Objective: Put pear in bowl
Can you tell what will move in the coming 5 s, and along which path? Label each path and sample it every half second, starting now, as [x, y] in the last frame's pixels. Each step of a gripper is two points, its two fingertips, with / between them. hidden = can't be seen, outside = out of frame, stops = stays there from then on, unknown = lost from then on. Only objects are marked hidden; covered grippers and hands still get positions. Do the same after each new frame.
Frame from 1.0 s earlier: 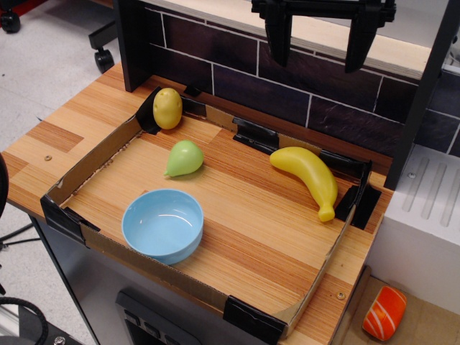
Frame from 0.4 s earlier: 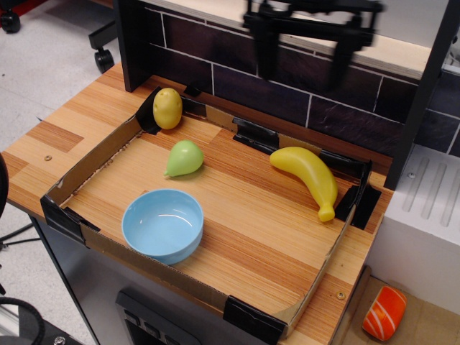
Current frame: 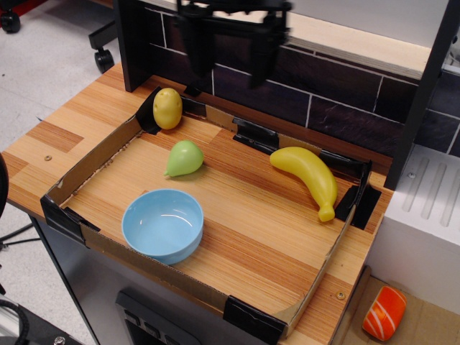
green pear: [185, 159] [185, 159] [185, 159] [185, 160] [185, 164] [187, 127] [174, 113] [156, 172] [159, 226] [152, 220] [150, 224]
black robot gripper: [203, 75]/[256, 87] [177, 101]/[224, 116] [162, 129]/[204, 146] [168, 152]/[206, 172] [167, 167]/[198, 184] [169, 132]/[205, 144] [153, 122]/[193, 132] [129, 163]/[168, 181] [117, 192]/[160, 216] [118, 144]/[166, 164] [116, 86]/[169, 101]

